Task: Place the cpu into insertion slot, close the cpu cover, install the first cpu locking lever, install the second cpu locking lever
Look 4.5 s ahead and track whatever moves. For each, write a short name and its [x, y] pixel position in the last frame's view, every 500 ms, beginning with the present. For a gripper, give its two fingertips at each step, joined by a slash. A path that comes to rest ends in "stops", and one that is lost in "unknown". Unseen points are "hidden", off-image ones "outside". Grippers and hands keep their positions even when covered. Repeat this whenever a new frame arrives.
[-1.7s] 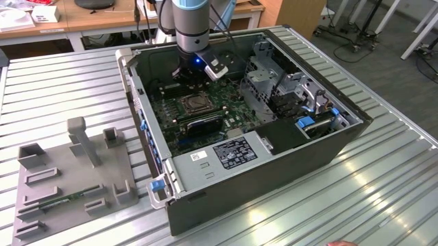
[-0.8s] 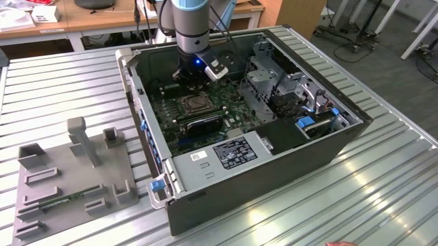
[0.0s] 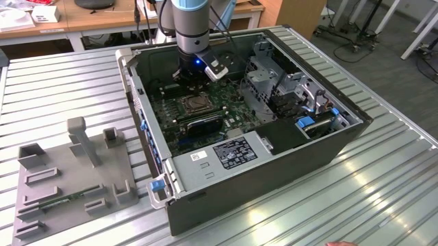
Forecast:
gripper: [197, 95]/[197, 95] [197, 95]/[197, 95] [197, 93]/[196, 93] [196, 91]/[196, 91] [196, 88]/[196, 88] stops

